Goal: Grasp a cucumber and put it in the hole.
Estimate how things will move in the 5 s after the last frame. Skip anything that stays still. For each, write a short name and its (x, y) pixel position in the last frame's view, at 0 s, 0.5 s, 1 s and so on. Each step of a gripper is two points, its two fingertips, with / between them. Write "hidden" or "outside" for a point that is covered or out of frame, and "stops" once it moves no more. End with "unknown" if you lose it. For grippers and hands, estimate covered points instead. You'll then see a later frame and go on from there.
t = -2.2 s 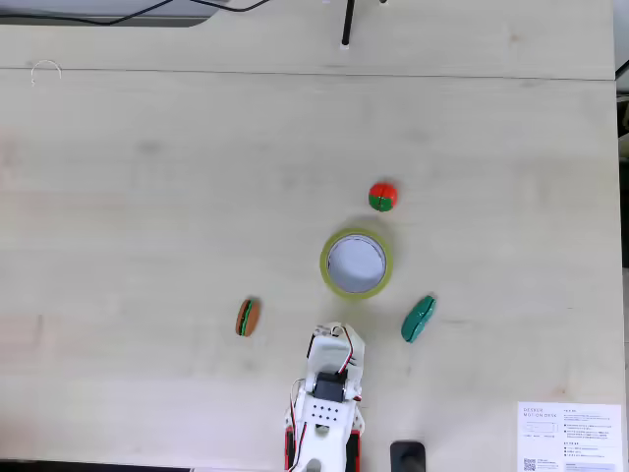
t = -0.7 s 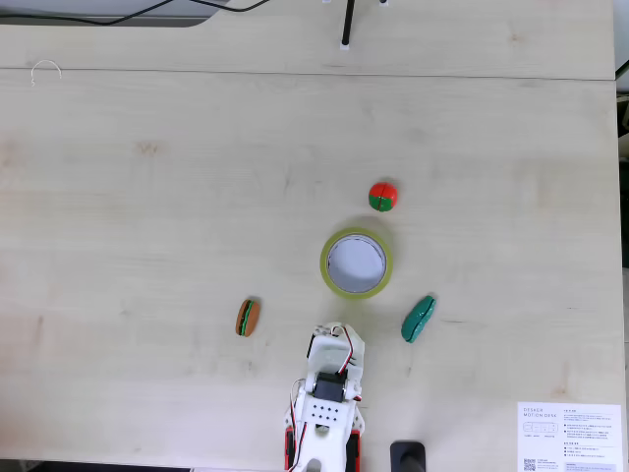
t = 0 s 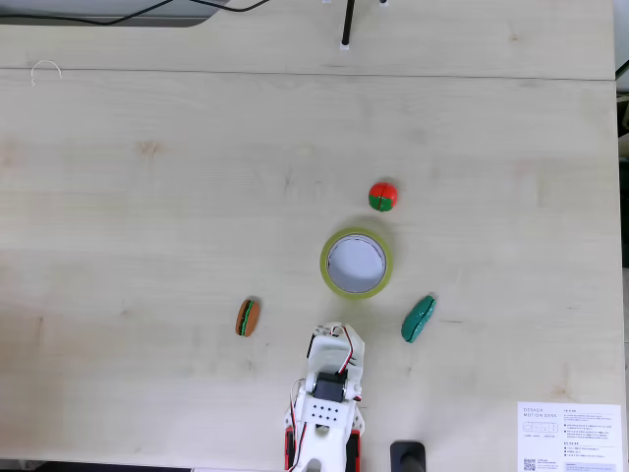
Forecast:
gripper: (348, 327)/(347, 327) (348, 327)/(347, 327) (348, 327)/(348, 327) (363, 313)/(363, 313) (411, 292)/(408, 290) (450, 299)/(423, 288) (447, 320)/(413, 301) (432, 330)/(401, 304) (430, 338)/(404, 314) (429, 338)/(402, 313) (436, 332)/(410, 307)

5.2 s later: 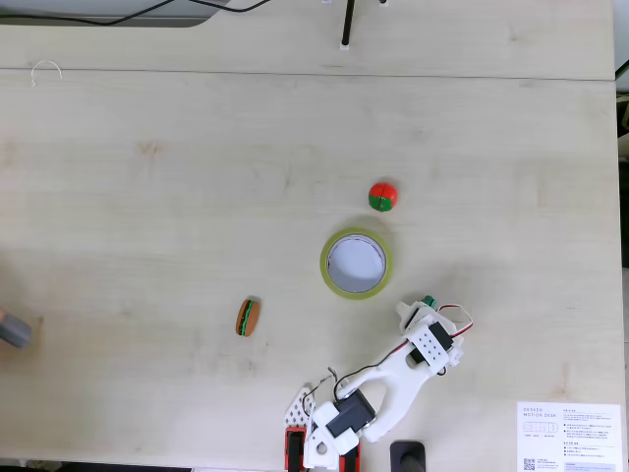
green toy cucumber: (419, 319) (426, 322) (428, 323) (426, 326) (432, 324) (446, 321) (439, 302) (389, 269) (350, 258) (351, 252) (355, 248)
gripper: (436, 332)/(414, 312) (438, 331)/(429, 323) (436, 333)/(428, 326) (430, 337)/(423, 331) (437, 333)/(431, 327) (454, 322)/(447, 316) (444, 300)/(436, 295) (396, 266)/(387, 262) (358, 253)/(348, 250) (359, 245)/(350, 243) (367, 240)/(357, 238)

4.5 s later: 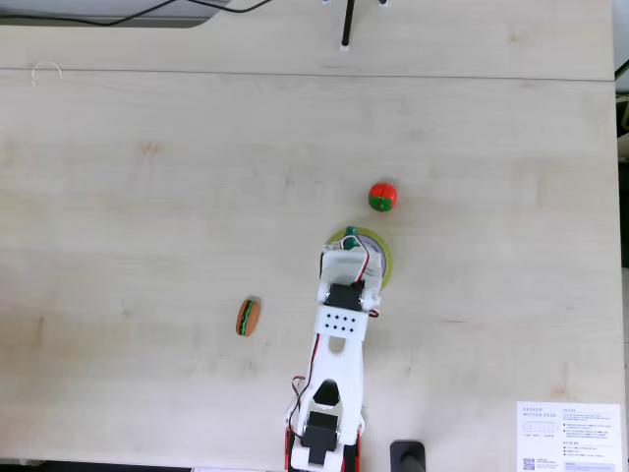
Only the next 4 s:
gripper: (359, 245)/(350, 243) (367, 240)/(357, 238) (367, 242)/(306, 226) (374, 244)/(300, 222) (377, 258)/(339, 246) (368, 287)/(358, 283) (360, 311)/(357, 310) (355, 325)/(355, 325) (354, 328)/(354, 328)

